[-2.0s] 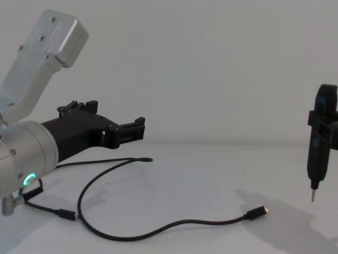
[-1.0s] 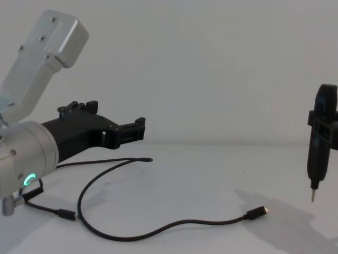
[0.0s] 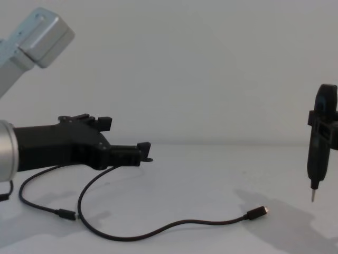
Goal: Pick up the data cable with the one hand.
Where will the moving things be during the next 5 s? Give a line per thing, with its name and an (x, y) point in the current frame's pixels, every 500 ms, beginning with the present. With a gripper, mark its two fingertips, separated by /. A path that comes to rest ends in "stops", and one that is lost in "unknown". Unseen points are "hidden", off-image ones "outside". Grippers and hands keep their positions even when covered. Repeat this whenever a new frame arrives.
left gripper: (148, 149)/(110, 123) (147, 168)/(117, 138) (155, 188)/(130, 154) (164, 206)/(143, 170) (179, 213)/(156, 180) (192, 219)/(167, 188) (199, 222)/(174, 192) (199, 228)/(174, 197) (198, 229)/(176, 203) (196, 227)/(178, 205) (194, 226)/(179, 206)

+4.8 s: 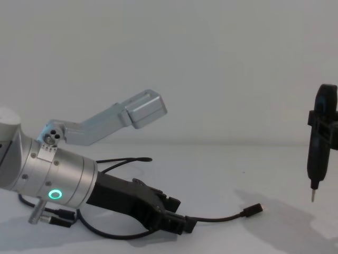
black data cable: (126, 203) (125, 202) (125, 201) (124, 200) (122, 199) (121, 198) (123, 194) (129, 186) (134, 178) (135, 177) (136, 176)
black voltage tester pen: (322, 137) (322, 137) (322, 137) (322, 137) (322, 137) (322, 137) (322, 127) (323, 109) (324, 92) (319, 94) (313, 96)
left gripper: (195, 226)/(179, 205) (193, 225)/(180, 206) (191, 224)/(181, 208) (189, 222)/(181, 209) (186, 219)/(182, 211) (184, 218)/(182, 212) (187, 211)/(185, 205) (194, 197)/(191, 191) (201, 183)/(199, 178) (203, 180)/(201, 175) (203, 179)/(201, 174)
right gripper: (332, 137)/(311, 118) (332, 137)/(311, 118) (332, 137)/(311, 118) (332, 137)/(311, 118) (332, 137)/(311, 118) (332, 137)/(311, 118) (333, 126)/(311, 108) (336, 104)/(315, 88) (337, 83)/(318, 70) (335, 84)/(314, 72) (330, 86)/(308, 74)

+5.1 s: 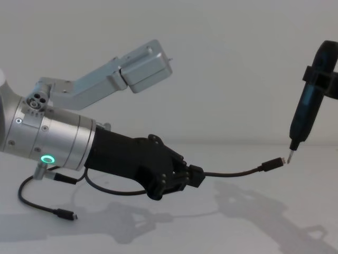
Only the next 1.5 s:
right gripper: (329, 86)/(307, 74) (326, 86)/(304, 75) (323, 87)/(301, 75) (321, 86)/(299, 74)

